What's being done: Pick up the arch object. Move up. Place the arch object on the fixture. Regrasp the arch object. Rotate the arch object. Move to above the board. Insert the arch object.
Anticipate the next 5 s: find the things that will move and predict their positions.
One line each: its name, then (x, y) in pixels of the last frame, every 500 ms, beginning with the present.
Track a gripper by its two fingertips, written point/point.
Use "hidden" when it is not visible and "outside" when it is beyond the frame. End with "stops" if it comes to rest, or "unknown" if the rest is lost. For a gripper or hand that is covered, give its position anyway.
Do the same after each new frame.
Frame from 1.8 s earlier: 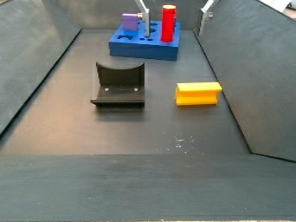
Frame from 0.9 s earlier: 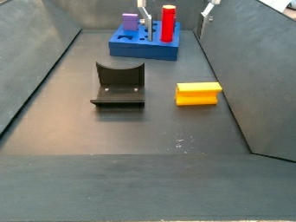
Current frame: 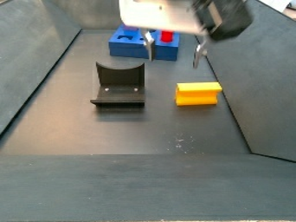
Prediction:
yellow arch block: (197, 94) (197, 94) (197, 94) (197, 94) (197, 93) (198, 93) (199, 82) (201, 69) (208, 47) (208, 23) (190, 8)
gripper: (154, 60)/(191, 67) (165, 72)/(195, 85) (172, 85)/(193, 103) (176, 91)/(191, 112) (180, 96)/(187, 105) (181, 95)/(187, 105) (182, 87)/(189, 96) (184, 76)/(191, 85) (188, 55)/(196, 63) (192, 30)/(201, 37) (171, 19)/(184, 25)

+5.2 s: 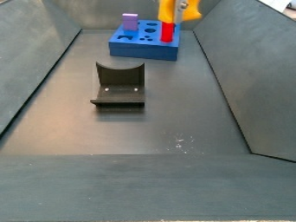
yellow arch block: (179, 5) (154, 3) (135, 8) (120, 18) (116, 24) (117, 44) hidden (120, 77) stops
gripper: (162, 16)/(176, 22) (142, 14)/(159, 19) (126, 23)/(144, 26) (109, 29)/(129, 30) (108, 30)/(127, 29) (111, 60)/(128, 59) (111, 85)/(127, 84) (100, 82)/(134, 81) (95, 60)/(132, 58) (94, 32)/(133, 29) (97, 8)/(135, 5)

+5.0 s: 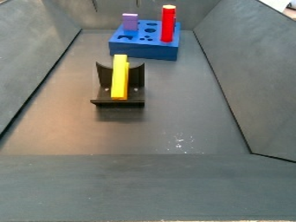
yellow arch block: (120, 77) (120, 77) (120, 77) (120, 77) (120, 77) (120, 77) (120, 77) (120, 77) (121, 77) (125, 75) (131, 69)
gripper: (97, 8)/(135, 5) (97, 10)/(136, 5) (97, 10)/(136, 7) (97, 8)/(138, 6) (97, 6)/(138, 5) (96, 6)/(138, 3) (102, 32)/(141, 28) (105, 56)/(141, 53) (106, 74)/(139, 71) (105, 76)/(138, 73) (121, 67)/(137, 65)

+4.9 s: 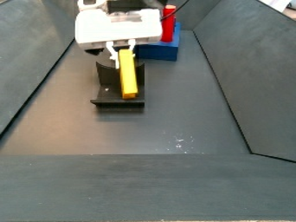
yellow arch block: (128, 74) (146, 52) (166, 26) (190, 6) (214, 0) (215, 2) (210, 4) (209, 7) stops
gripper: (119, 70)/(134, 68) (133, 50)/(150, 48) (150, 25)/(168, 24) outside outside outside outside outside outside outside/(217, 1) outside/(215, 2)

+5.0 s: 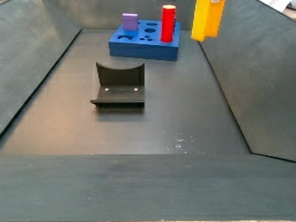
yellow arch block: (209, 9) (209, 9) (209, 10) (204, 31) (199, 53) (196, 70) (195, 72) (195, 74) stops
gripper: outside/(215, 2) outside/(214, 2) outside/(211, 2) (202, 21)/(206, 26) (197, 44)/(201, 51) (193, 62)/(196, 70) (192, 66)/(195, 74) (192, 53)/(199, 70) (195, 37)/(205, 52) (189, 38)/(212, 52) (185, 40)/(216, 51)

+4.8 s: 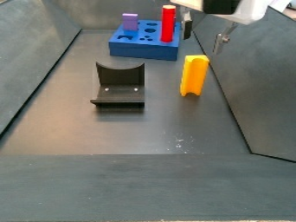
yellow arch block: (194, 76) (194, 76) (194, 76) (194, 76) (195, 76) (196, 76) (194, 63) (195, 44) (197, 20) (199, 6) hidden
gripper: (186, 39)/(215, 52) (183, 41)/(218, 50) (181, 43)/(219, 47) (182, 45)/(218, 46) (180, 61)/(214, 61) (184, 73)/(204, 73) (185, 62)/(200, 62) (185, 42)/(201, 43) (187, 17)/(204, 19) outside outside

